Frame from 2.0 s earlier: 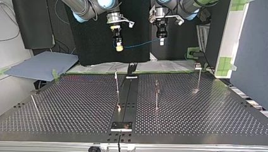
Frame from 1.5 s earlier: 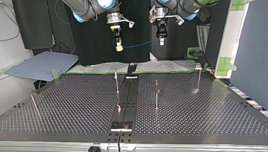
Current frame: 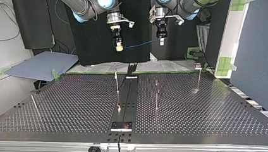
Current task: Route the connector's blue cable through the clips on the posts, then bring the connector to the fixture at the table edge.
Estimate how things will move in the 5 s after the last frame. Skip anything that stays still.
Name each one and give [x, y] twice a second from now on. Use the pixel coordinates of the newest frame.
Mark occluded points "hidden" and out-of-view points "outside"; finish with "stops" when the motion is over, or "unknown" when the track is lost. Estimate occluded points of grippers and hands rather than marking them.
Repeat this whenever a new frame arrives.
robot's right gripper: [120, 48] [120, 48] [120, 48] [120, 48] [120, 48] [120, 48] [120, 48] [120, 48] [123, 44] stops

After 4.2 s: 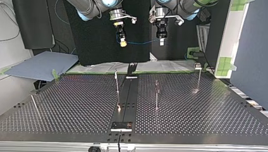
blue cable with connector: [139, 44] [139, 43] [138, 43] [138, 46] [138, 54] [137, 62] [137, 65] [136, 71] [137, 72] [138, 73] [138, 76]
robot's left gripper: [161, 44] [160, 42] [158, 41] [157, 44] [158, 52] [159, 59] [162, 64] [164, 75] [171, 83] [171, 86] [170, 90]
robot's right gripper: [123, 43] [123, 43] [123, 43] [122, 47] [121, 53] [117, 61] [112, 69] [106, 73] [103, 75] stops

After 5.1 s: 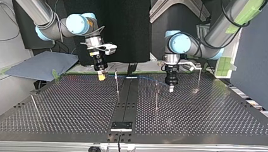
blue cable with connector: [138, 77] [137, 77] [136, 78] [134, 79] [133, 82] [132, 85] stops
robot's left gripper: [171, 91] [172, 93] [172, 94] [172, 94] [171, 98] [172, 98] [172, 98] [173, 97] [170, 96] [171, 91] [166, 86]
robot's right gripper: [103, 76] [101, 78] [97, 79] [94, 82] [94, 84] [91, 88] [90, 90] [91, 89] stops

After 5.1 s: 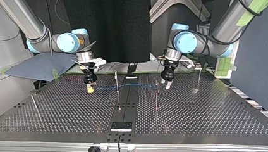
robot's left gripper: [165, 85] [166, 83] [165, 82] [164, 81] [157, 81] [157, 80] [158, 80] [155, 79] [153, 78] [145, 78] [137, 78]

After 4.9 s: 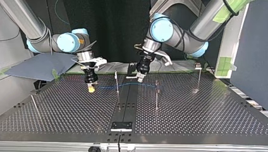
blue cable with connector: [131, 84] [131, 84] [131, 84] [131, 83] [131, 83] [131, 83] [131, 84] [131, 84] [132, 83] [132, 81] [132, 77]
robot's left gripper: [139, 78] [138, 77] [141, 79] [143, 84] [144, 86] [140, 86] [142, 87] [141, 87] [141, 86] [140, 85] [139, 81]
robot's right gripper: [94, 88] [94, 88] [94, 88] [94, 88] [95, 88] [95, 87] [95, 87] [96, 87] [96, 87] [96, 87] [97, 83]

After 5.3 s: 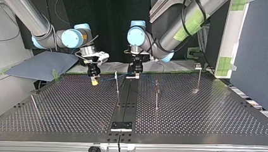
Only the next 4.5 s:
blue cable with connector: [132, 74] [132, 71] [132, 66] [131, 64] [130, 63] [130, 63] [129, 63] [127, 63] stops
robot's left gripper: [137, 77] [138, 73] [138, 69] [137, 67] [137, 66] [138, 67] [136, 67] [133, 67] [132, 67] [131, 66]
robot's right gripper: [97, 81] [98, 73] [97, 69] [94, 69] [95, 69] [94, 68] [91, 70] [89, 70] stops

